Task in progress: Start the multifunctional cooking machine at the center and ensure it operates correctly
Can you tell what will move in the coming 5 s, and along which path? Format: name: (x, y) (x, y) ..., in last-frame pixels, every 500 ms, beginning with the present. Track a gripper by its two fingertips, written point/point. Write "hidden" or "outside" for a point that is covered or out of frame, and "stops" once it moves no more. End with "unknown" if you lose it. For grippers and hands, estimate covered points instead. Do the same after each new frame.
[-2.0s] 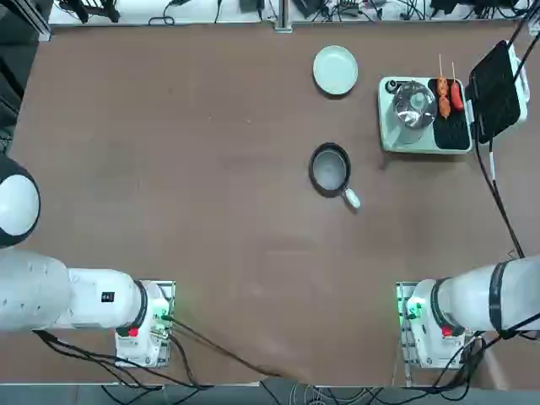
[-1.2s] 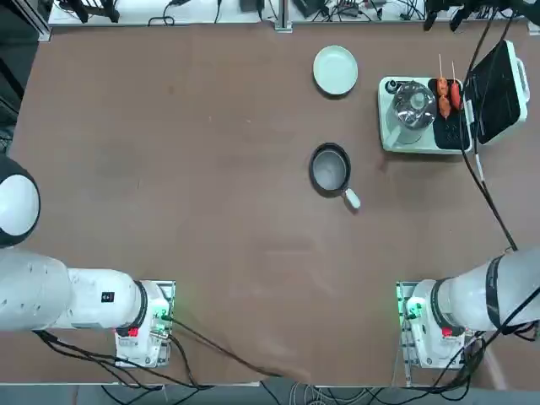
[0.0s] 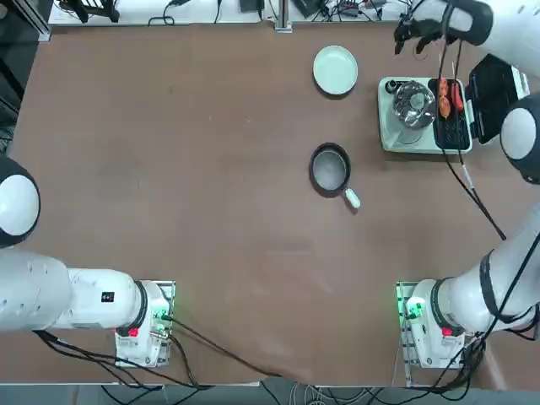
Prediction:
right gripper: (397, 53)/(418, 52) (387, 71)/(406, 72) (385, 76)/(402, 78) (384, 79)/(398, 85) (384, 81)/(395, 88) (385, 83)/(395, 89) stops

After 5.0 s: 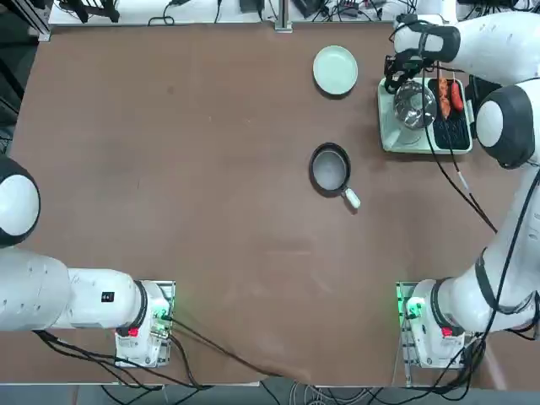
right gripper: (387, 86)/(393, 90) (387, 88)/(393, 91) (387, 89)/(393, 92) (388, 89)/(392, 92) (390, 90)/(394, 92) (390, 90)/(394, 92) (390, 90)/(394, 92) (392, 93)/(396, 94) (402, 71)/(404, 73) (412, 49)/(427, 46) (421, 32)/(443, 29)

